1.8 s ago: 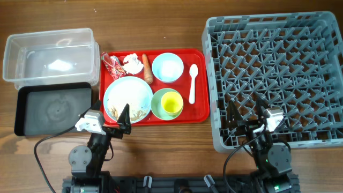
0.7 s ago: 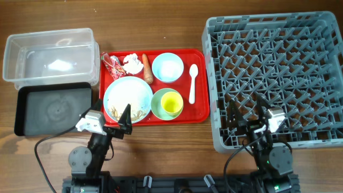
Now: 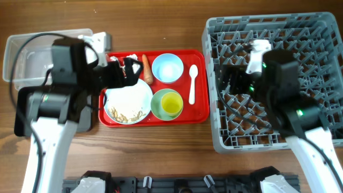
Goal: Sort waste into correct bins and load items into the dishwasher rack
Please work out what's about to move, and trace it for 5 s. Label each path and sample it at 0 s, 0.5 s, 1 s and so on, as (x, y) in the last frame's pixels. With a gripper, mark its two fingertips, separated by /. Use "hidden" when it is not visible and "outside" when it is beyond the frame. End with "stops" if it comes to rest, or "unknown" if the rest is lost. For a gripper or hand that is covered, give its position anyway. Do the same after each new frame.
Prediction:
yellow cup: (171, 103) (170, 90) (169, 78) (169, 68) (173, 69) (201, 80) (234, 96) (228, 101) stops
green bowl: (167, 105) (168, 105) (170, 105) (171, 105) (171, 105) (171, 105) (171, 105) (171, 105) (176, 99) (232, 61) (262, 47)
robot's left gripper: (117, 68)/(143, 65) (161, 105)/(166, 105) (145, 75)/(145, 75) (158, 73)/(158, 73) (160, 74)/(160, 73) (142, 77)/(155, 64) (137, 77)/(150, 64) (78, 79)/(103, 63) (31, 100)/(62, 77) stops
robot's right gripper: (216, 68)/(244, 67) (215, 76)/(243, 77) (199, 68)/(223, 63) (169, 80)/(173, 68) (171, 77)/(173, 67) (214, 87)/(231, 85) (219, 101)/(245, 105) (185, 94)/(203, 91) (188, 104)/(188, 104) (256, 59)/(257, 59) (292, 55)/(292, 55)

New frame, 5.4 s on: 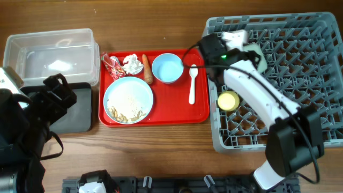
green bowl: (253, 59) (247, 68) (247, 68) (247, 68) (247, 68) hidden hidden (247, 68) stops
light blue bowl: (168, 68) (168, 68) (172, 73) (255, 39) (317, 64) (293, 71) (284, 73) (284, 73) (284, 73) hidden hidden
white plastic spoon: (193, 84) (193, 84) (193, 84) (193, 84) (193, 84) (193, 84) (193, 84) (193, 82) (195, 77) (204, 72) (214, 66)
robot's right gripper: (247, 59)/(259, 57) (178, 64)/(193, 63) (190, 72)/(190, 72) (318, 54)/(318, 54) (323, 70)/(323, 70) (281, 63)/(296, 64) (179, 74)/(193, 73) (192, 82)/(194, 82) (200, 63)/(202, 63) (212, 62)/(223, 60) (225, 78)/(258, 69)

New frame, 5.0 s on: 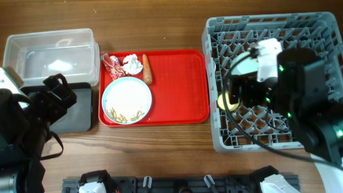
carrot: (147, 69) (147, 69) (147, 69) (147, 69) (147, 69) hidden hidden (61, 118) (56, 107) (52, 98) (52, 98)
light blue plate: (126, 100) (126, 100) (126, 100) (126, 100) (126, 100) (126, 100) (126, 100) (126, 100) (124, 101) (119, 100) (95, 96)
rice and peanut scraps: (125, 109) (125, 109) (125, 109) (125, 109) (125, 109) (125, 109) (125, 109) (125, 109) (124, 110) (118, 110) (94, 109)
robot's left gripper: (30, 100)/(62, 77) (30, 100)/(62, 77) (30, 100)/(62, 77) (35, 98)/(65, 75) (134, 71)/(147, 65) (148, 78)/(153, 77) (64, 98)/(69, 92) (69, 117)/(81, 93) (141, 94)/(152, 92) (144, 99)/(145, 99) (109, 84)/(109, 84)
robot's right gripper: (225, 78)/(258, 69) (243, 93)/(276, 87) (236, 100)/(264, 96) stops

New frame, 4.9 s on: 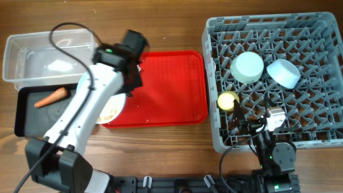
light blue plate: (101, 97) (78, 93) (62, 95) (92, 61) (139, 52) (191, 53) (226, 53) stops
rice and peanut scraps: (101, 108) (76, 110) (71, 113) stops
crumpled white napkin: (130, 66) (130, 66) (130, 66) (130, 66) (130, 66) (130, 66) (130, 66) hidden (139, 74) (139, 74) hidden
robot's left gripper: (122, 87)/(122, 87) (87, 77)/(87, 77) (55, 86)/(55, 86) (78, 68)/(78, 68) (206, 21)/(206, 21) (216, 39)/(229, 24) (141, 59)/(162, 52) (131, 68)/(134, 68) (110, 50)/(111, 50) (133, 78)/(145, 76) (69, 44)/(75, 41)

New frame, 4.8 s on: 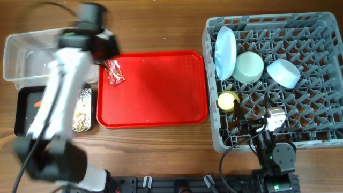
red candy wrapper: (113, 71) (113, 71) (113, 71) (114, 71) (113, 70) hidden (68, 58) (74, 69) (76, 71) stops
robot's left gripper: (106, 51)/(107, 51) (67, 60)/(91, 49) (104, 77)/(124, 72) (118, 75)/(119, 74) (105, 75)/(121, 71) (124, 73)/(124, 73) (54, 45)/(61, 39) (58, 58)/(86, 43) (62, 87)/(96, 76) (68, 94)/(100, 88) (89, 105)/(113, 100)

